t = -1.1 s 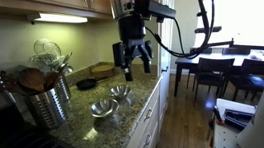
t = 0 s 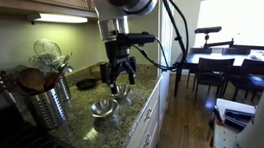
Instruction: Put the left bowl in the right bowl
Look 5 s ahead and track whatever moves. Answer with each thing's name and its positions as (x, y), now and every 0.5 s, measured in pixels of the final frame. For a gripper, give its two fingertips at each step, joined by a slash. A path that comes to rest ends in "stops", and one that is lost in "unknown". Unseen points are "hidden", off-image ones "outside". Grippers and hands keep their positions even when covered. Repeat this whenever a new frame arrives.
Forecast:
steel bowl: (105, 109) (105, 109) (105, 109) (105, 109) (105, 109) (106, 108) (104, 107) (101, 106) (97, 95) (105, 86) (116, 86)
gripper: (131, 84)/(115, 92) (114, 99)/(99, 111) (104, 109)/(88, 123) (105, 109)/(92, 122) (105, 110)/(93, 122) (102, 114)/(95, 121) (97, 115)/(96, 116) (93, 111)/(92, 113) (89, 97)/(87, 98) (97, 86)/(96, 87) (113, 88)/(112, 89)

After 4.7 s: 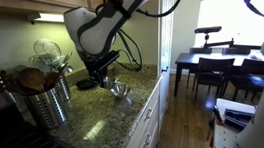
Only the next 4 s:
steel bowl: (109, 83) (119, 87) (125, 89) (124, 89) (123, 89) (121, 91) (118, 92) stops
gripper: (103, 86)/(102, 87) (116, 90)/(115, 91) (120, 92)/(119, 93) (118, 91)/(117, 92) (117, 91)/(116, 92) (117, 92)/(114, 95) (117, 88)/(110, 96) (117, 84)/(107, 94) (117, 82)/(107, 92)

